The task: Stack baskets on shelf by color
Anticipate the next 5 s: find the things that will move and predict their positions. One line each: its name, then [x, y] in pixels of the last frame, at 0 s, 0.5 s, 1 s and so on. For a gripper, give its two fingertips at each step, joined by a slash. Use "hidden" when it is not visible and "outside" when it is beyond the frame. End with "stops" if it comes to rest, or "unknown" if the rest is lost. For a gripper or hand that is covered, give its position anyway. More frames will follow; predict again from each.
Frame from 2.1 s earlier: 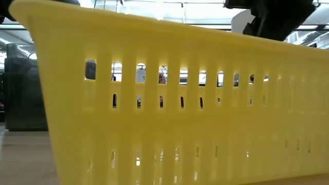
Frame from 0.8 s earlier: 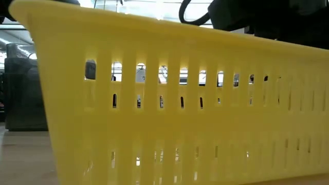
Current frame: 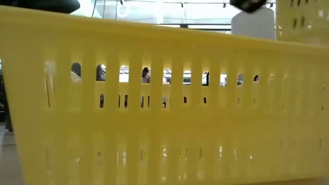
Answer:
yellow slotted plastic basket: [164, 101] [164, 101] [164, 101] [164, 101] [164, 101] [164, 101] [164, 101] [164, 101] [164, 101] [163, 102] [169, 49]
yellow slotted plastic basket: [306, 25] [297, 49] hidden hidden hidden hidden hidden hidden hidden hidden [260, 106]
right gripper: [293, 3]/[298, 3] [262, 45]/[267, 45] [253, 80]/[278, 81] [244, 95]/[280, 96] [200, 77]/[211, 77] [154, 0]/[172, 0] [149, 20]/[177, 11] [157, 39]/[182, 44] [174, 71]/[188, 73] [182, 90]/[187, 90] [186, 27]/[190, 27]

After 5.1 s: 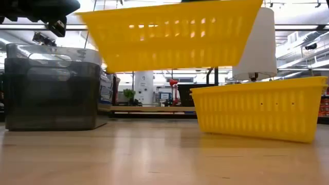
yellow slotted plastic basket: [171, 35] [234, 28] [256, 32] [262, 55] [261, 70] [260, 84] [259, 99] [259, 99] [259, 99] [248, 98] [230, 84]
yellow slotted plastic basket: [260, 106] [260, 106] [260, 106] [260, 106] [259, 106] [258, 106] [258, 105] [258, 105] [258, 105] [248, 105] [230, 89]
yellow slotted plastic basket: [259, 113] [259, 113] [259, 113] [259, 113] [258, 113] [258, 113] [257, 113] [257, 113] [257, 113] [248, 112] [231, 96]
right gripper: [188, 11]/[192, 11] [231, 4]/[235, 4] [251, 7]/[255, 8] [258, 31]/[262, 32] [268, 39]/[278, 37] [278, 46]/[295, 43] [288, 53]/[311, 48] [309, 67]/[328, 64] [290, 100]/[328, 103] [283, 116]/[308, 118] [276, 100]/[289, 102]

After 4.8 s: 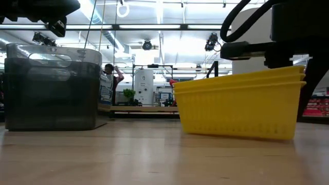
yellow slotted plastic basket: [241, 98] [214, 63] [187, 35] [169, 36] [157, 45] [155, 62] [158, 79] [158, 84] [158, 90] [159, 93] [160, 93]
yellow slotted plastic basket: [241, 103] [215, 68] [188, 40] [169, 39] [156, 46] [154, 64] [157, 80] [158, 86] [158, 91] [159, 95] [160, 95]
yellow slotted plastic basket: [241, 110] [216, 75] [189, 46] [168, 42] [154, 49] [153, 66] [157, 82] [157, 88] [158, 93] [159, 97] [160, 97]
right gripper: [285, 116]/[299, 118] [261, 75]/[273, 78] [226, 42]/[234, 44] [182, 42]/[185, 44] [157, 51]/[156, 53] [153, 67]/[151, 69] [156, 82]/[155, 83] [158, 81]/[156, 82] [159, 81]/[158, 82] [163, 82]/[161, 83] [168, 86]/[166, 87]

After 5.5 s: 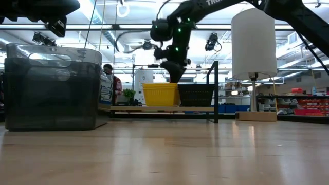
left gripper: [80, 5]/[80, 5] [80, 5]/[80, 5] [80, 5]/[80, 5] [80, 4]/[80, 4] [80, 4]/[80, 4] [79, 5]/[79, 5] [78, 7]/[78, 7] [76, 5]/[76, 5] [71, 5]/[71, 5] [59, 10]/[70, 10] [52, 26]/[68, 29]
right gripper: [173, 89]/[172, 90] [156, 57]/[154, 58] [163, 44]/[160, 42] [187, 26]/[185, 22] [223, 29]/[221, 26] [238, 28]/[239, 24] [254, 27]/[257, 21] [265, 26]/[269, 20] [266, 28]/[271, 21] [265, 31]/[269, 24] [264, 31]/[268, 24]

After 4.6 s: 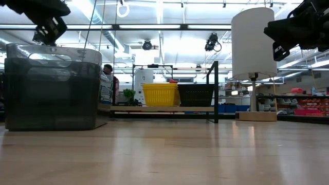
stack of translucent gray bins: [57, 88] [57, 88] [57, 88] [56, 88] [57, 84] [79, 69] [101, 71] [115, 76] [117, 80] [116, 84] [115, 85]
left gripper: [57, 11]/[70, 11] [51, 29]/[67, 33] [56, 54]/[67, 60] [52, 79]/[60, 80] [48, 93]/[53, 91] [67, 75]/[71, 74] [90, 74]/[93, 73] [109, 80]/[110, 79] [112, 82]/[114, 81] [115, 72]/[117, 72] [126, 52]/[128, 51]

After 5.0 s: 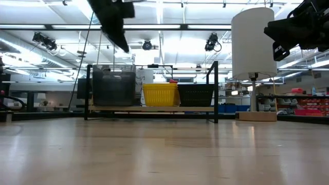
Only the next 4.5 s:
left gripper: [126, 52]/[128, 51] [126, 30]/[128, 29] [116, 14]/[121, 14] [95, 5]/[104, 7] [64, 2]/[79, 6] [45, 0]/[63, 5] stops

